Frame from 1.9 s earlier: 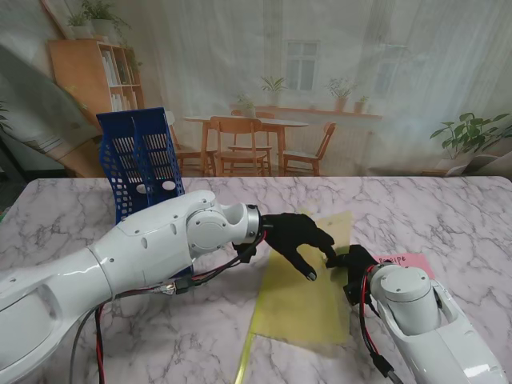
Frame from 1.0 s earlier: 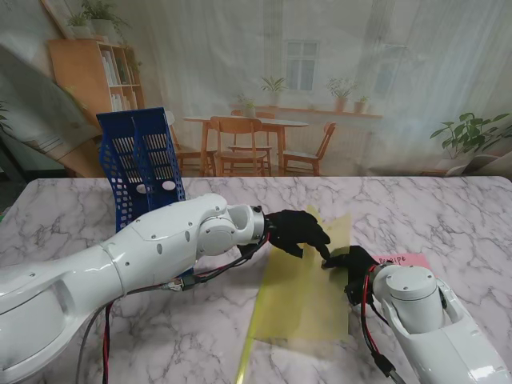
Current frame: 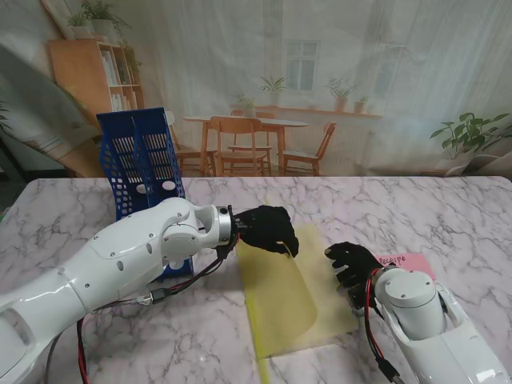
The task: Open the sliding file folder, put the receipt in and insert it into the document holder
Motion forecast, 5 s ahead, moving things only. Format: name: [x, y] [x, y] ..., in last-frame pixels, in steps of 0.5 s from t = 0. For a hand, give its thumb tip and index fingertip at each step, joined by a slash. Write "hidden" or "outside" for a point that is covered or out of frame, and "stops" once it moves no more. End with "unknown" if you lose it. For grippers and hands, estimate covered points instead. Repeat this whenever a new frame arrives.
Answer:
pink paper receipt: [399, 267] [399, 267] [399, 267] [399, 267] [399, 267] [399, 267] [400, 267] [401, 267] [404, 263] [401, 257] [384, 246]
right hand: [326, 252]/[334, 246] [356, 244]/[361, 231] [374, 249]/[387, 220] [390, 258]/[418, 231] [399, 268]/[426, 248] [401, 266]/[426, 250] [409, 270]/[426, 255] [410, 270]/[425, 255] [411, 270]/[420, 256] [412, 258]/[419, 249] [394, 245]/[401, 237]

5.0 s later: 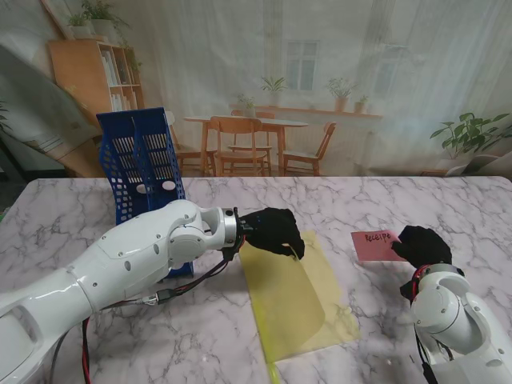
pink paper receipt: [384, 246] [362, 255] [338, 270] [321, 274] [311, 277] [303, 280] [293, 291] [291, 294] [289, 296] [288, 297] [289, 300]
right hand: [394, 245]/[401, 237] [374, 252]/[382, 244] [351, 265]/[359, 257] [331, 267]/[340, 260] [321, 270]/[332, 263] [313, 273]/[323, 268] [304, 279]/[310, 271] [302, 279]/[307, 270] [301, 270]/[306, 266] [299, 271]/[304, 267] [300, 265]/[306, 269]

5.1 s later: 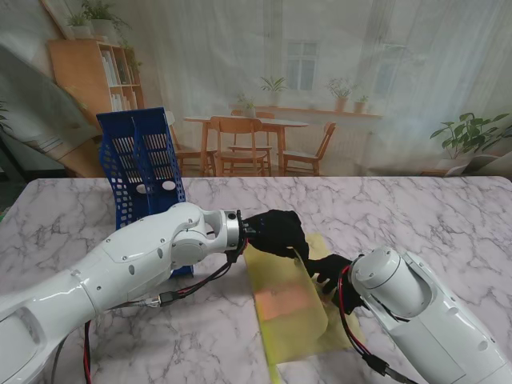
yellow sliding file folder: [300, 298] [300, 298] [301, 297] [305, 293] [310, 290] [318, 285] [314, 287] stops
pink paper receipt: [290, 301] [292, 304] [293, 303] [296, 298] [300, 293] [307, 286] [302, 289] [299, 290] [296, 292] stops
left hand: [297, 258]/[305, 261] [297, 258]/[305, 261] [297, 256]/[306, 259] [293, 251]/[302, 254] [289, 246]/[298, 249] [289, 243]/[299, 246] [292, 245]/[302, 248] [298, 249]/[308, 252] [305, 254]/[313, 256] [310, 256]/[318, 257] [315, 258]/[323, 257]
right hand: [301, 264]/[306, 269] [303, 262]/[307, 270] [304, 258]/[308, 269] [336, 237]/[341, 239] [369, 215]/[374, 208] [378, 227]/[383, 230] [358, 234]/[355, 252] [352, 238]/[348, 249] [345, 241]/[341, 246] [338, 248]/[337, 246] [330, 257]/[335, 249]

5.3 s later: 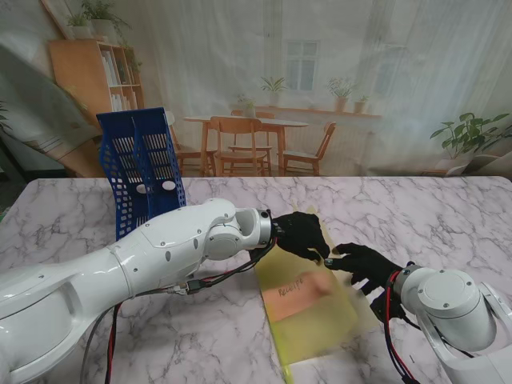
yellow sliding file folder: [310, 288] [312, 289] [313, 285] [314, 283] [323, 273] [333, 259] [340, 243] [336, 221] [327, 217] [324, 209] [329, 203]
pink paper receipt: [298, 295] [300, 296] [301, 291] [303, 288] [316, 279] [327, 266] [332, 251] [325, 232] [319, 229] [317, 224] [319, 219]
left hand: [318, 259]/[326, 257] [321, 258]/[331, 255] [324, 258]/[340, 253] [326, 244]/[347, 230] [295, 235]/[306, 216] [282, 244]/[284, 229] [281, 257]/[279, 245] [295, 265]/[292, 251] [304, 261]/[295, 247] [304, 249]/[293, 236] [298, 236]/[290, 224]
right hand: [326, 262]/[334, 250] [324, 267]/[335, 248] [334, 267]/[342, 249] [338, 265]/[346, 247] [348, 255]/[356, 239] [354, 243]/[363, 227] [358, 228]/[367, 213] [357, 210]/[367, 193] [353, 210]/[363, 190] [354, 212]/[360, 191] [360, 215]/[362, 199]

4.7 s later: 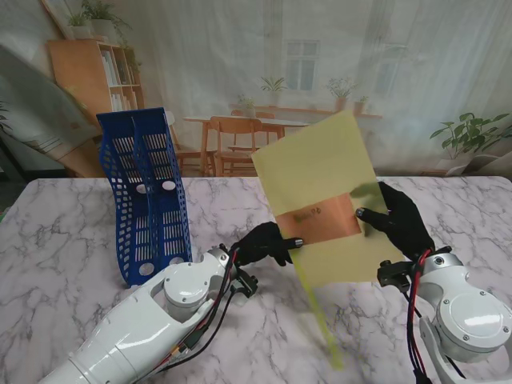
yellow sliding file folder: [323, 204] [332, 204] [333, 206] [335, 204] [339, 181] [354, 161] [362, 158] [352, 167] [348, 178] [344, 190] [341, 201]
pink paper receipt: [318, 220] [320, 219] [317, 220] [316, 220] [317, 203] [322, 186] [330, 183] [325, 190] [322, 199] [320, 208] [318, 218]
left hand: [302, 242]/[291, 230] [296, 232]/[289, 220] [292, 226]/[285, 214] [291, 229]/[284, 214] [291, 220]/[282, 206] [287, 219]/[282, 206] [280, 230]/[284, 223] [278, 232]/[281, 222] [280, 224]/[282, 213] [281, 216]/[283, 205] [282, 208]/[285, 197]
right hand: [357, 212]/[358, 191] [359, 218]/[363, 203] [349, 226]/[361, 210] [344, 230]/[362, 210] [347, 213]/[367, 195] [354, 201]/[375, 185] [358, 200]/[381, 182] [352, 208]/[376, 193] [349, 217]/[372, 200] [346, 226]/[367, 207] [342, 235]/[362, 214]

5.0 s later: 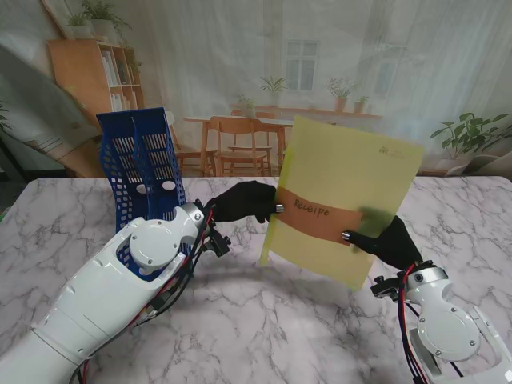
yellow sliding file folder: [341, 201] [344, 189] [349, 182] [354, 178] [353, 180] [346, 190] [342, 196] [340, 198] [338, 199] stops
pink paper receipt: [318, 218] [323, 208] [327, 202] [330, 198] [327, 199] [322, 208] [319, 214] [316, 216] stops
left hand: [282, 208]/[285, 197] [285, 210]/[285, 197] [286, 220]/[286, 206] [284, 234]/[286, 223] [282, 232]/[284, 221] [282, 228]/[283, 217] [282, 223]/[283, 212] [281, 221]/[282, 210] [281, 219]/[282, 207] stops
right hand: [342, 235]/[362, 214] [350, 222]/[371, 204] [356, 216]/[376, 199] [359, 214]/[380, 197] [354, 218]/[376, 201] [347, 226]/[369, 206] [342, 232]/[365, 211] [340, 236]/[361, 214] [340, 236]/[361, 216] [342, 234]/[362, 215] [342, 233]/[362, 215]

